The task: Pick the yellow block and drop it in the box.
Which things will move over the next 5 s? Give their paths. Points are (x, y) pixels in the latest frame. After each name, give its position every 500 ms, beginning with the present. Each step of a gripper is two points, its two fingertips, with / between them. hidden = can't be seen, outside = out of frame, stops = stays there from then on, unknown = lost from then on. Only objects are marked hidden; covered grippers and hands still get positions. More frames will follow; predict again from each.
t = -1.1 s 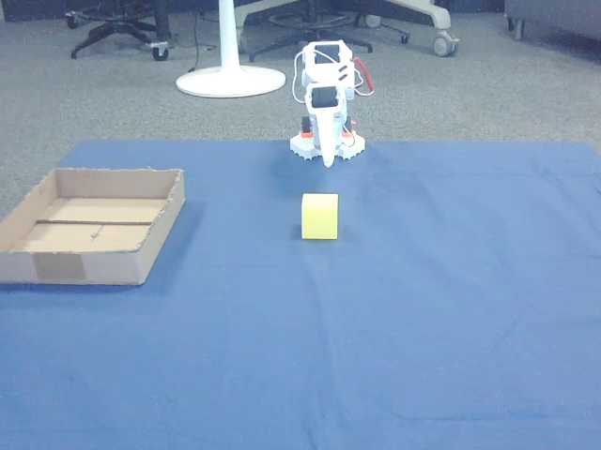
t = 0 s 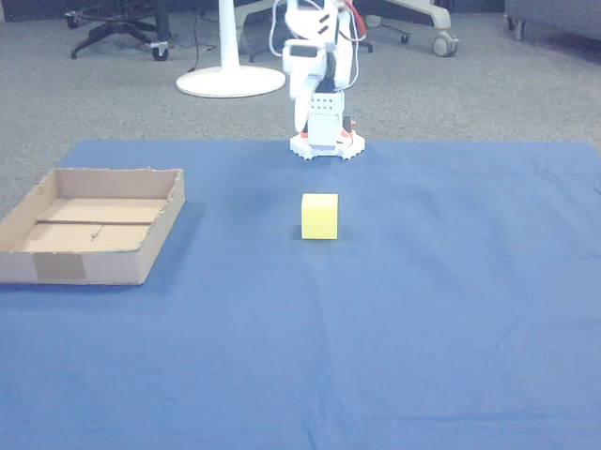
yellow block: (319, 217) (319, 217) (322, 212) (239, 49) (185, 105) (131, 161) (77, 217) stops
white robot gripper: (299, 130)/(301, 128) (316, 202)/(318, 188) (319, 220)/(321, 208) (222, 48)/(250, 53) (251, 62)/(270, 66) (280, 77)/(291, 79) (309, 91)/(312, 93) (315, 120)/(317, 119) (321, 149)/(322, 146) (325, 166)/(325, 162) (325, 166)/(325, 162)

